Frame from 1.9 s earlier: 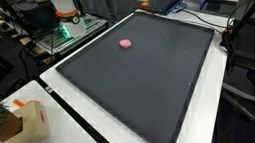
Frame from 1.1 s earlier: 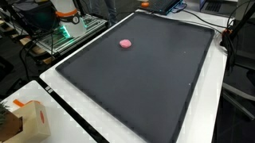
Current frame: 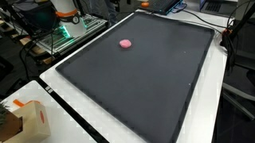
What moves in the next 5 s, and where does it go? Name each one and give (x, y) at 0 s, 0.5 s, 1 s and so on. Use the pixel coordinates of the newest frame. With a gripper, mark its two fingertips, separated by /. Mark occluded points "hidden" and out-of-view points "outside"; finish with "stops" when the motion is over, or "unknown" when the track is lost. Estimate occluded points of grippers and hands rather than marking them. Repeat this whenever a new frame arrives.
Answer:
gripper: (118, 11)/(128, 4) (124, 23)/(132, 17) (128, 31)/(132, 25) (130, 35)/(132, 30) (132, 37)/(132, 33) (133, 39)/(131, 34) (134, 40)/(132, 36) (130, 42)/(133, 36) (124, 44)/(133, 37) (117, 47)/(130, 40) (113, 48)/(127, 43)

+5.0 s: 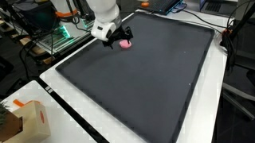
gripper: (113, 48)/(127, 43) (114, 46)/(128, 44) (113, 46)/(126, 46) (113, 45)/(125, 46) (114, 44)/(127, 43) (115, 39)/(129, 34) (118, 27)/(131, 20) (121, 23)/(131, 15) (121, 26)/(130, 18) (120, 37)/(128, 29) (121, 44)/(129, 35)

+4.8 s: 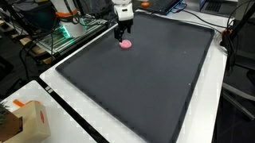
gripper: (121, 42)/(129, 33) (123, 45)/(128, 38) (125, 45)/(127, 42) (126, 44)/(126, 43) (125, 44)/(127, 43) (124, 45)/(129, 39) (127, 40)/(131, 32) (133, 36)/(133, 29) (135, 39)/(132, 34) (135, 42)/(132, 36) (135, 43)/(132, 38)

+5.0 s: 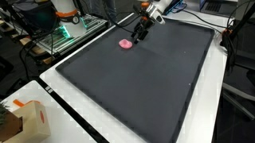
gripper: (135, 43)/(132, 38) (135, 44)/(132, 38) (134, 45)/(133, 39) (134, 48)/(137, 41) (129, 51)/(137, 44) (118, 50)/(131, 43) (114, 48)/(128, 44) (114, 48)/(127, 47) (114, 47)/(125, 49) (114, 44)/(124, 48) (113, 44)/(123, 48)

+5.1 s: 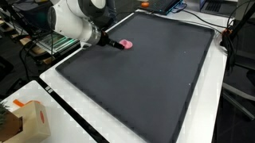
gripper: (113, 43)/(123, 48) (114, 43)/(123, 47) (115, 42)/(125, 45) (119, 37)/(131, 39) (120, 32)/(134, 33) (119, 29)/(133, 30) (119, 29)/(134, 31) (117, 35)/(131, 38) (119, 40)/(131, 42) (122, 44)/(129, 45) (126, 44)/(127, 44)

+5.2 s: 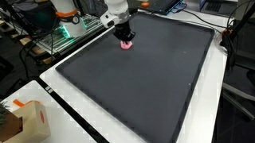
gripper: (126, 44)/(127, 44) (125, 44)/(127, 44) (121, 42)/(131, 44) (118, 40)/(132, 41) (122, 37)/(136, 35) (130, 40)/(140, 36) (133, 44)/(139, 38) (133, 45)/(135, 38) stops

